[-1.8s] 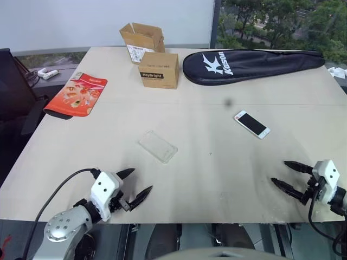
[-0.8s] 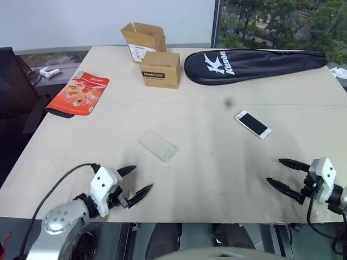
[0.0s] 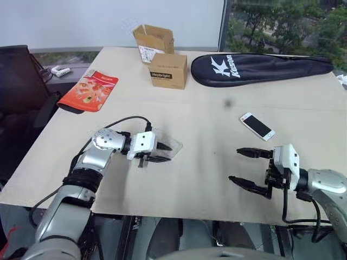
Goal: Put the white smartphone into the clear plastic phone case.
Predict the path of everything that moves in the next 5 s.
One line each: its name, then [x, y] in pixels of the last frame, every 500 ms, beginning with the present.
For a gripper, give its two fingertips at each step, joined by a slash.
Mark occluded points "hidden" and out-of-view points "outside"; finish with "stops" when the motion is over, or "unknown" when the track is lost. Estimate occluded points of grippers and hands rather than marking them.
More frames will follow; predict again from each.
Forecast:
white smartphone: [258, 127] [259, 127] [260, 127] [258, 123] [257, 124] [233, 141] [227, 147] stops
clear plastic phone case: [163, 144] [195, 154] [221, 162] [216, 157] stops
left gripper: [172, 149]/[171, 159] [210, 156]/[212, 170] [242, 159]/[248, 181] [200, 124]/[209, 148] [181, 124]/[192, 146] [187, 121]/[198, 143] [206, 138]/[211, 151] [214, 147]/[216, 151] [216, 161]/[218, 163] [213, 163]/[215, 166] [209, 162]/[211, 165]
right gripper: [236, 150]/[228, 177] [259, 144]/[248, 166] [278, 132]/[262, 148] [268, 120]/[254, 133] [264, 122]/[254, 132] [238, 134]/[236, 151] [231, 139]/[234, 156] [227, 140]/[233, 156] [225, 139]/[229, 159] [226, 137]/[230, 158] [227, 134]/[233, 155]

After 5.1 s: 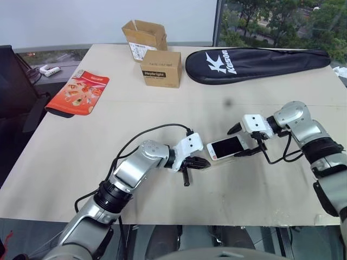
white smartphone: [227, 147] [232, 151] [236, 155] [233, 154] [229, 151] [229, 151] [234, 155] stops
left gripper: [209, 162]/[211, 165] [209, 157]/[210, 159] [209, 151]/[210, 153] [209, 147]/[210, 149] [216, 150]/[217, 152] [218, 155]/[220, 157] [219, 156]/[221, 158] [219, 154]/[220, 156] [211, 148]/[212, 150] [200, 142]/[202, 144] [201, 154]/[203, 156]
right gripper: [227, 134]/[234, 155] [232, 139]/[239, 160] [237, 144]/[244, 164] [234, 143]/[240, 162] [230, 141]/[236, 159] [230, 141]/[238, 160] [234, 144]/[241, 163] [235, 146]/[241, 165] [240, 146]/[244, 161] [255, 144]/[256, 149] [254, 147]/[255, 150]

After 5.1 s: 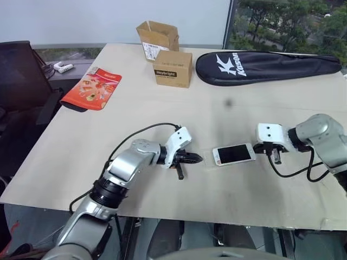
white smartphone: [234, 154] [228, 152] [228, 154] [224, 153] [221, 155] [218, 156] [216, 157] [216, 157] [217, 160] [222, 160] [223, 160]
clear plastic phone case: [223, 158] [228, 154] [228, 155] [224, 154] [221, 156] [218, 157] [216, 158] [216, 158] [217, 161] [222, 161] [223, 161]
left gripper: [202, 158]/[203, 159] [205, 154]/[207, 156] [216, 151]/[217, 153] [223, 158]/[225, 159] [218, 158]/[220, 160] [213, 159]/[215, 161] [211, 160]/[212, 162] [212, 160]/[214, 162] [214, 156]/[216, 158] [216, 151]/[218, 153] [217, 149]/[218, 151]
right gripper: [253, 148]/[254, 151] [247, 146]/[248, 149] [247, 139]/[247, 141] [240, 146]/[239, 148] [235, 150]/[234, 152] [231, 151]/[230, 153] [229, 151]/[228, 153] [229, 152]/[228, 154] [230, 150]/[229, 152] [232, 142]/[231, 144] [233, 141]/[232, 143]

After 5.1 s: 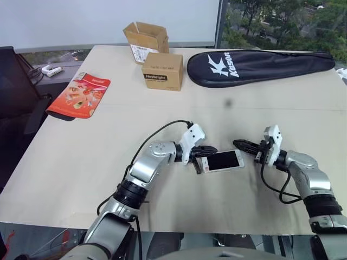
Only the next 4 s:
white smartphone: [223, 160] [221, 158] [222, 156] [220, 155] [215, 156] [214, 155] [214, 157] stops
clear plastic phone case: [223, 161] [221, 159] [222, 157] [220, 156] [215, 157] [214, 157] [214, 158] stops
left gripper: [217, 149]/[218, 151] [201, 138]/[202, 139] [209, 151]/[211, 152] [209, 158]/[211, 159] [207, 156]/[209, 158] [211, 159]/[213, 160] [210, 159]/[212, 161] stops
right gripper: [234, 141]/[233, 143] [245, 136]/[244, 138] [243, 145]/[243, 147] [246, 152]/[246, 154] [236, 153]/[236, 155] [233, 150]/[232, 152] [231, 151]/[230, 153] [229, 151]/[228, 153] [226, 152]/[226, 154]

